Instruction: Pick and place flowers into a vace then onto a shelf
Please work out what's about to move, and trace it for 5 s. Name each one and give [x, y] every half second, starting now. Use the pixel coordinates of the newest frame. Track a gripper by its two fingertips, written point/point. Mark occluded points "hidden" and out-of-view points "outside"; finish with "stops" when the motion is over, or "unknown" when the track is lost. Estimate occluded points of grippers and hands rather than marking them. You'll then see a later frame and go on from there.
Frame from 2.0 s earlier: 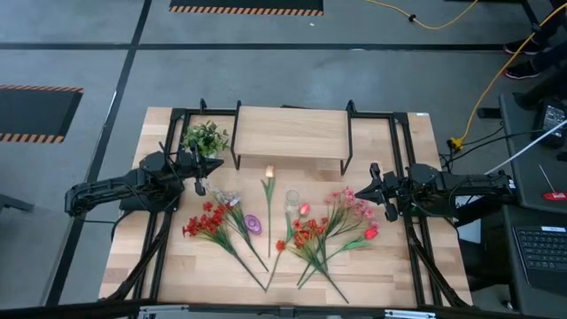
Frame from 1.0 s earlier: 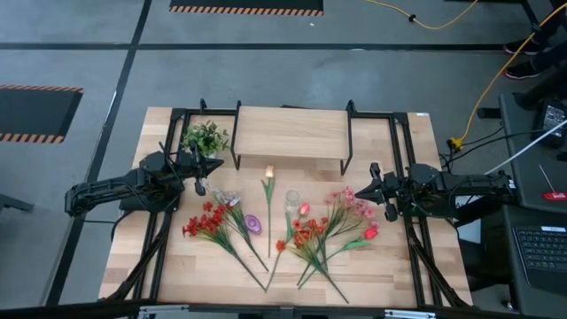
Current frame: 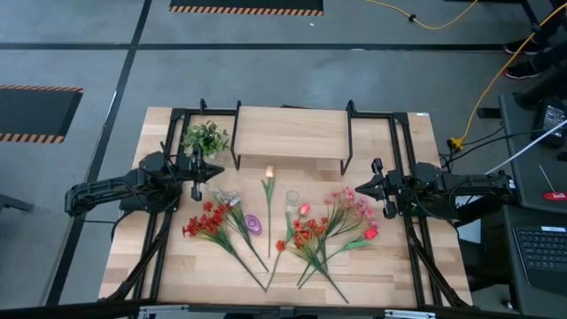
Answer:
robot's left gripper: [225, 170]/[225, 170] [225, 169]/[225, 169] [225, 169]/[225, 169] [222, 169]/[222, 169] [230, 167]/[230, 167] [239, 181]/[239, 181] [246, 187]/[246, 187] stops
robot's right gripper: [356, 191]/[356, 190] [355, 191]/[355, 190] [355, 192]/[355, 191] [358, 187]/[358, 187] [348, 179]/[348, 179] [341, 180]/[341, 180] [343, 192]/[343, 192] [335, 214]/[335, 213] [334, 242]/[334, 242] [339, 261]/[339, 261] [337, 264]/[338, 263]

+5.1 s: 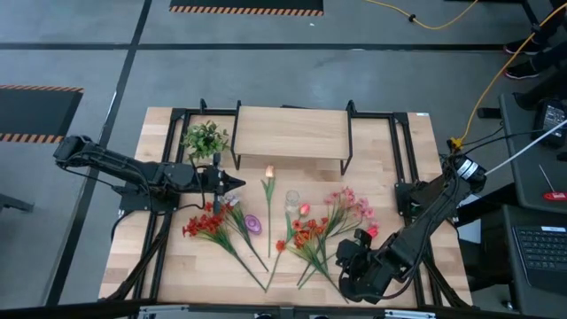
robot's right gripper: [337, 265]/[337, 263] [334, 271]/[335, 271] [331, 278]/[331, 278] [325, 274]/[327, 269] [325, 276]/[330, 264] [326, 278]/[332, 266] [324, 281]/[331, 270] [325, 278]/[331, 268] [319, 276]/[325, 266] [318, 273]/[324, 264] [324, 266]/[324, 265]

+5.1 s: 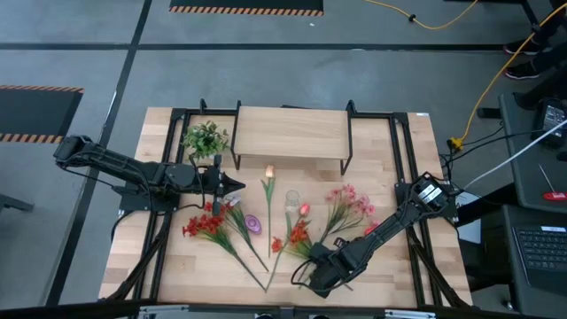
orange flower bunch: [307, 246] [306, 241] [303, 237] [304, 230] [316, 213] [323, 200] [326, 189] [315, 184] [305, 180] [299, 182] [292, 185]
robot's right gripper: [324, 266]/[324, 265] [325, 258]/[325, 258] [322, 255]/[322, 254] [326, 241]/[326, 241] [335, 227]/[335, 227] [320, 210]/[320, 209] [310, 203]/[310, 202] [297, 188]/[297, 187] [293, 188]/[293, 188] [289, 192]/[289, 192] [288, 195]/[288, 195]

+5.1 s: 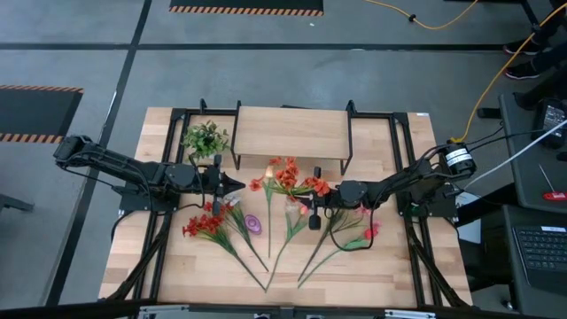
robot's left gripper: [246, 186]/[246, 186] [246, 186]/[246, 186] [246, 186]/[246, 186] [246, 186]/[246, 186] [246, 186]/[246, 186] [245, 187]/[245, 187] [243, 189]/[243, 189] [239, 218]/[239, 218] [233, 249]/[233, 249] [234, 249]/[234, 252] [236, 244]/[236, 254]
robot's right gripper: [288, 195]/[288, 194] [290, 199]/[290, 194] [298, 199]/[298, 192] [308, 201]/[308, 195] [312, 205]/[312, 198] [314, 196]/[315, 190] [314, 187]/[314, 187] [314, 187]/[314, 187] [316, 198]/[316, 198] stops

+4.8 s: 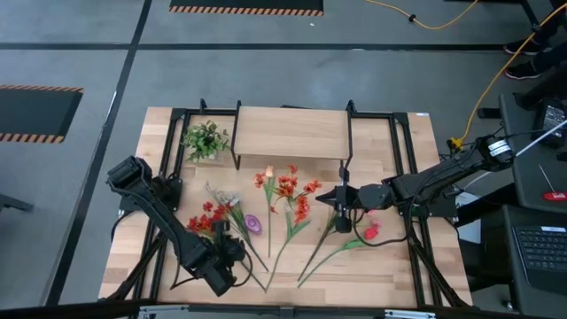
red flower bunch: [215, 233] [215, 233] [215, 233] [215, 233] [215, 233] [215, 236] [215, 239] [215, 235] [216, 228] [222, 219] [230, 212]
robot's left gripper: [236, 245]/[236, 252] [233, 243]/[234, 253] [229, 241]/[229, 251] [228, 241]/[226, 251] [228, 242]/[226, 251] [226, 248]/[225, 250] [226, 247]/[226, 248] [227, 242]/[227, 243] [230, 235]/[230, 236] [236, 226]/[235, 226] [247, 220]/[247, 220]
robot's right gripper: [316, 199]/[316, 198] [317, 200]/[317, 199] [317, 200]/[317, 199] [317, 200]/[317, 199] [317, 200]/[317, 199] [317, 200]/[317, 199] [317, 200]/[317, 199] [317, 200]/[317, 199] [318, 200]/[318, 199] [316, 208]/[316, 207] [316, 222]/[316, 221]

